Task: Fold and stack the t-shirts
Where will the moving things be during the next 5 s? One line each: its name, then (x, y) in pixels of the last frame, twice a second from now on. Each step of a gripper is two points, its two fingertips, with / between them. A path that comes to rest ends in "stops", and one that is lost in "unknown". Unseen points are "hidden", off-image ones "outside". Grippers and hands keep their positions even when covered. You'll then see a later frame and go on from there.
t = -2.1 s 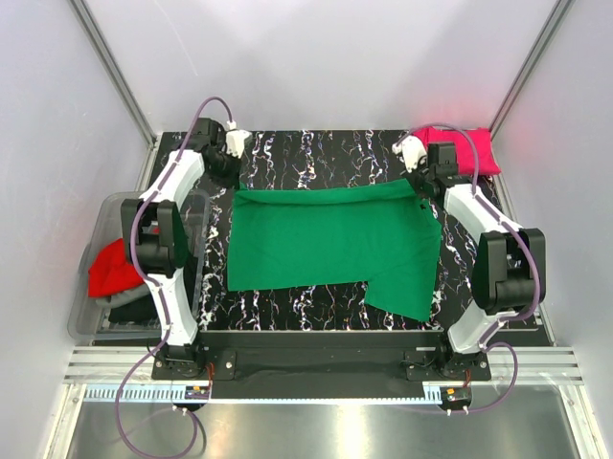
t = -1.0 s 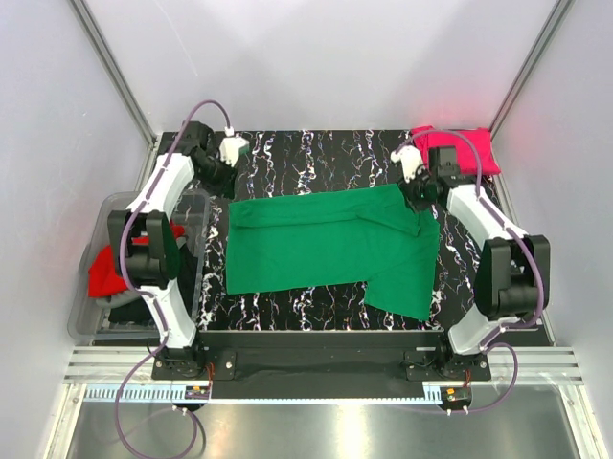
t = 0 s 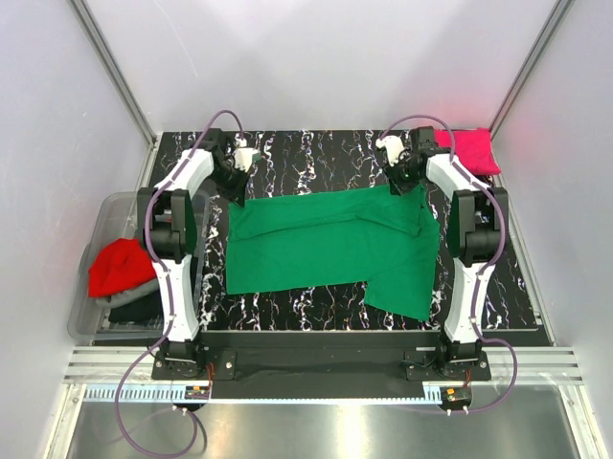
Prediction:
robot's left gripper: (243, 205)/(243, 206) (235, 202)/(235, 202) (234, 184)/(235, 184) (232, 180)/(233, 181) (238, 217)/(239, 218) (237, 218)/(238, 219) (236, 217)/(237, 218) (236, 211)/(236, 212) (232, 218)/(237, 220) stops
robot's right gripper: (392, 193)/(395, 190) (398, 199)/(401, 197) (401, 193)/(403, 191) (389, 199)/(395, 194) (379, 195)/(384, 191) (378, 204)/(380, 202) (377, 209)/(377, 209) (361, 229)/(364, 226) (361, 204)/(365, 199) (368, 199)/(372, 195) (367, 203)/(371, 200)

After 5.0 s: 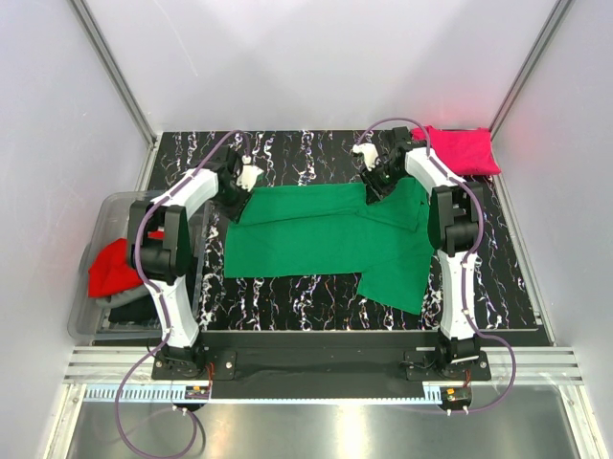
robot's left gripper: (233, 218)/(238, 221) (234, 218)/(239, 221) (234, 214)/(239, 218) (233, 213)/(238, 216) (234, 208)/(238, 211) (234, 193)/(238, 196) (232, 190)/(236, 193) (235, 182)/(239, 184) (232, 190)/(233, 191) (239, 204)/(243, 206) (240, 199)/(246, 203)
robot's right gripper: (368, 203)/(370, 200) (369, 204)/(369, 204) (372, 211)/(372, 211) (361, 239)/(365, 235) (394, 200)/(398, 197) (408, 196)/(412, 195) (408, 190)/(413, 188) stops

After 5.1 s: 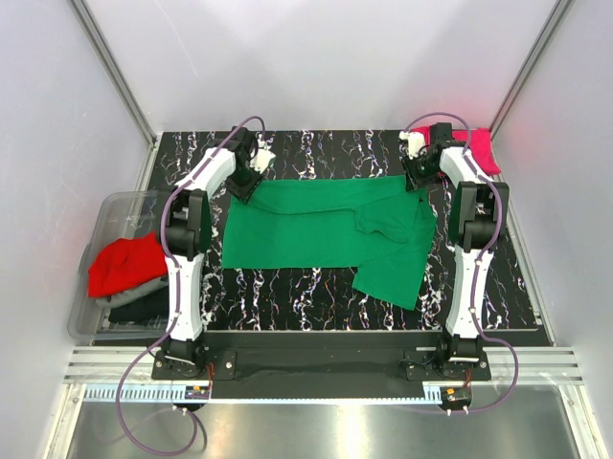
robot's left gripper: (240, 199)/(245, 203) (238, 203)/(241, 205) (236, 201)/(239, 204) (234, 196)/(237, 199) (235, 199)/(235, 199) (231, 207)/(231, 207) (231, 208)/(233, 210) (239, 179)/(242, 181) (240, 188)/(242, 190) (240, 180)/(242, 182) (235, 136)/(248, 147)
robot's right gripper: (408, 190)/(412, 188) (407, 190)/(412, 188) (407, 190)/(412, 188) (407, 190)/(412, 188) (407, 190)/(412, 188) (407, 190)/(412, 188) (407, 190)/(412, 188) (407, 190)/(412, 188) (408, 190)/(413, 188) (409, 181)/(413, 178) (407, 176)/(412, 170)

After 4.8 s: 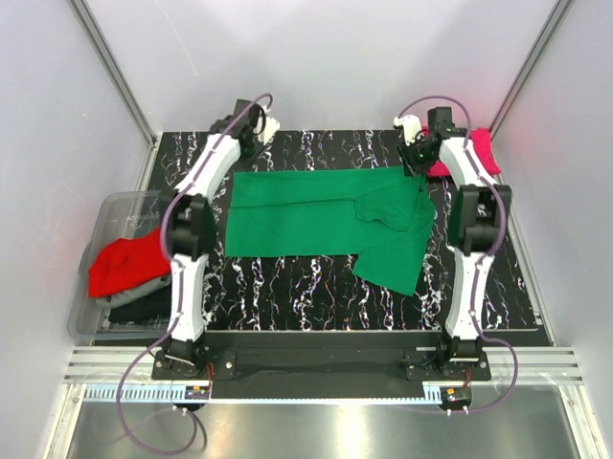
green t-shirt: (336, 220) (336, 220) (336, 220) (336, 220) (336, 220) (336, 220) (336, 220) (336, 219) (335, 212) (333, 205) (332, 199)
robot's left gripper: (235, 159)/(244, 166) (229, 191)/(245, 204) (226, 207)/(240, 219) (224, 207)/(238, 218) (221, 207)/(235, 219) (223, 228)/(231, 241) (228, 248)/(234, 256) (229, 255)/(232, 259) (228, 253)/(228, 253) (227, 228)/(227, 228) (228, 213)/(228, 213)
robot's right gripper: (405, 174)/(411, 170) (409, 260)/(410, 253) (407, 296)/(405, 288) (411, 299)/(408, 291) (409, 292)/(409, 292) (410, 286)/(410, 286) (410, 283)/(410, 283) (410, 283)/(410, 283) (409, 259)/(409, 259) (417, 202)/(417, 202) (415, 169)/(415, 169)

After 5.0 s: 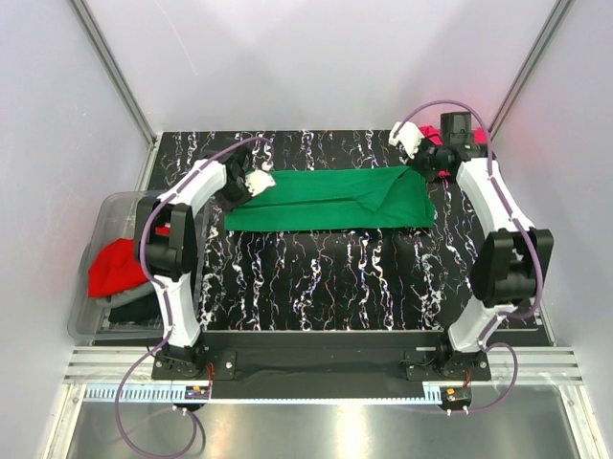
green t-shirt: (331, 199) (331, 198) (331, 197) (331, 197) (331, 197) (331, 197) (331, 197) (331, 197) (324, 204) (316, 211) (308, 219)
robot's left gripper: (228, 212)/(228, 212) (230, 202)/(230, 202) (223, 179)/(229, 185) (239, 213)/(244, 218) (239, 214)/(244, 218) (234, 219)/(241, 227) (235, 215)/(242, 226) (236, 224)/(236, 225) (238, 244)/(238, 244) (248, 272)/(248, 272) (268, 280)/(268, 281)
robot's right gripper: (414, 168)/(414, 168) (406, 161)/(406, 161) (402, 160)/(407, 155) (387, 199)/(389, 196) (380, 202)/(382, 199) (365, 156)/(368, 152) (376, 172)/(380, 168) (379, 183)/(383, 179) (383, 199)/(388, 196) (376, 198)/(380, 195) (357, 176)/(360, 174)

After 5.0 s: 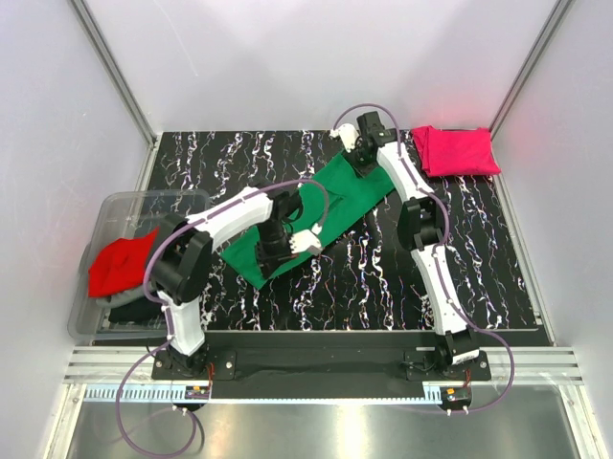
green t-shirt: (308, 218) (308, 226) (308, 226) (309, 226) (315, 225) (317, 225) (320, 224) (323, 223) stops
robot's left gripper: (267, 279)/(267, 279) (292, 275)/(293, 281) (280, 283)/(281, 288) (286, 287)/(286, 292) (318, 287)/(318, 292) (324, 275)/(324, 281) (318, 289)/(318, 294) (337, 291)/(338, 297) (347, 279)/(348, 287) (280, 252)/(295, 254) (279, 283)/(293, 279)
robot's right gripper: (358, 177)/(360, 174) (354, 170)/(357, 167) (360, 179)/(364, 176) (360, 193)/(364, 190) (352, 179)/(356, 176) (357, 167)/(362, 162) (361, 180)/(366, 177) (356, 180)/(361, 177) (358, 178)/(364, 174) (372, 235)/(379, 238) (363, 294)/(373, 299)

